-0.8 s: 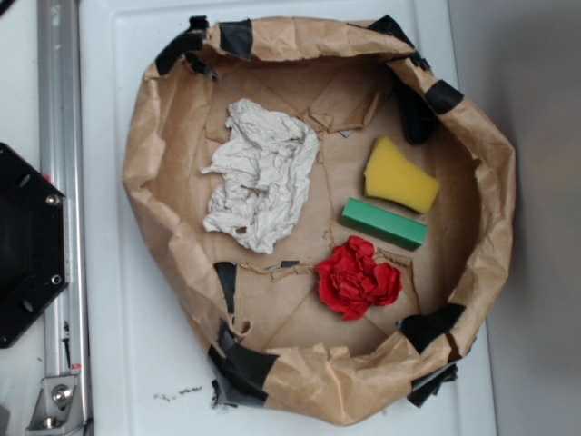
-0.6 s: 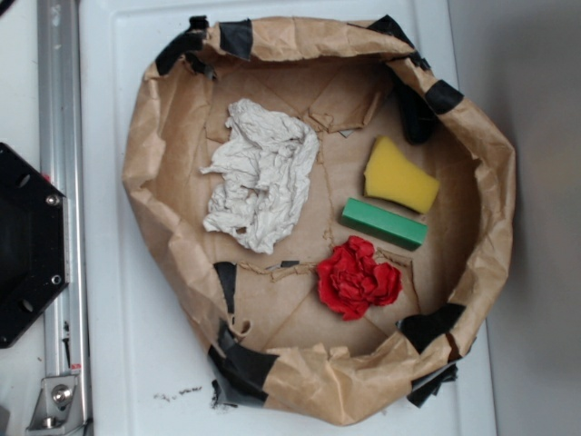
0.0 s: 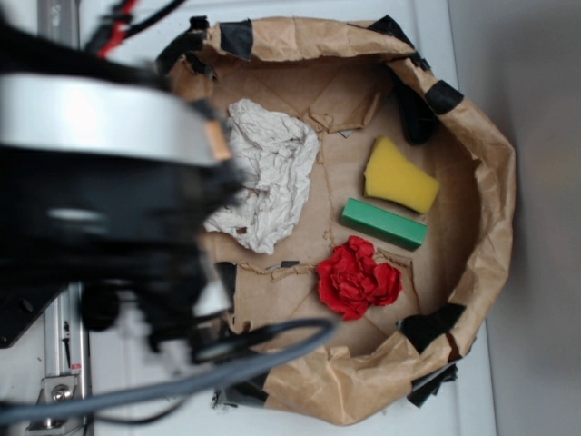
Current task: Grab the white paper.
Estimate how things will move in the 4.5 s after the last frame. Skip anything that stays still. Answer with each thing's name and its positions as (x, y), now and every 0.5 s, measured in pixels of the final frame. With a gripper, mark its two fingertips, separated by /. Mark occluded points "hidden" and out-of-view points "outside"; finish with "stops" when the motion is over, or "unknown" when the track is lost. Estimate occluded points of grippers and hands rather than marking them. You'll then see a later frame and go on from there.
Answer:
crumpled white paper: (261, 174) (261, 174) (265, 187) (266, 195) (258, 198) (254, 200) (254, 200) (254, 200) (257, 202) (256, 204)
crumpled red paper: (358, 279) (358, 279) (376, 286) (388, 286) stops
black robot gripper: (113, 218)/(195, 211) (229, 173)/(303, 177) (277, 175)/(346, 172) (290, 181)/(356, 173) (267, 173)/(338, 165) (266, 161)/(341, 153) (276, 159)/(351, 149) (276, 166)/(349, 155) (241, 174)/(312, 163) (241, 186)/(309, 176)

